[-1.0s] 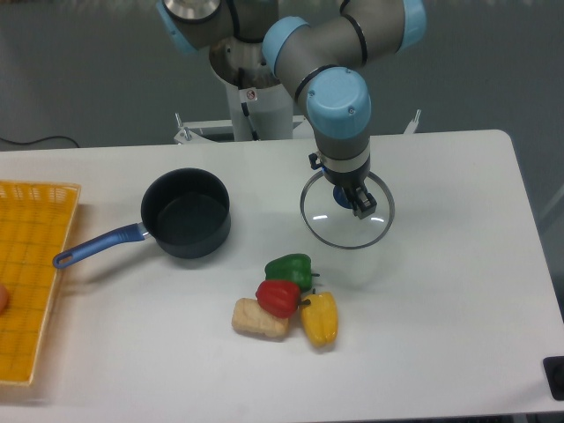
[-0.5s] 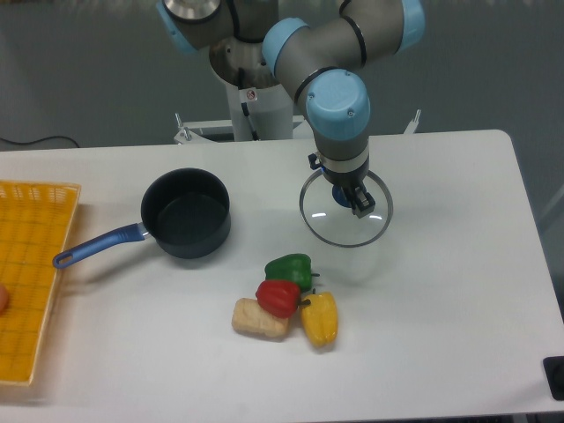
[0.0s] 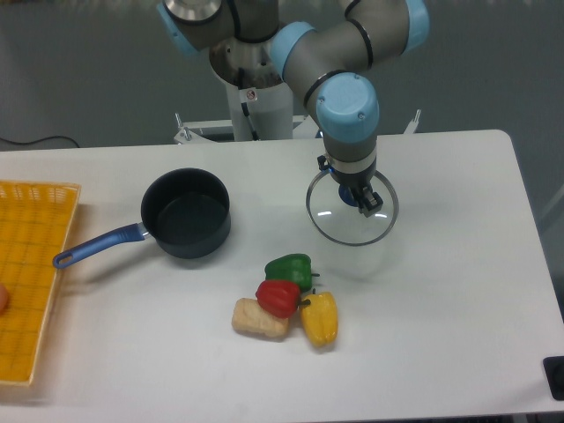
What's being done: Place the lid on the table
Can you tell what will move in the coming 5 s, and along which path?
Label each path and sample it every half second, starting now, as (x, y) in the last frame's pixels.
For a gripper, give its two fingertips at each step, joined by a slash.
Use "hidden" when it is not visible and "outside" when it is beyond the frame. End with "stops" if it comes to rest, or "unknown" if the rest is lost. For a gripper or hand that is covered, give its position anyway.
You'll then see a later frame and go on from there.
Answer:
glass lid with blue knob: (352, 204) (352, 214) (351, 217) (350, 220) (349, 222) (348, 225) (347, 226) stops
gripper: (363, 205)/(349, 184) (361, 216)/(348, 194) (362, 219)/(349, 197) (359, 222)/(346, 201) (358, 225)/(346, 204) (357, 228)/(345, 207) (356, 229)/(344, 208) (356, 230)/(344, 209) stops

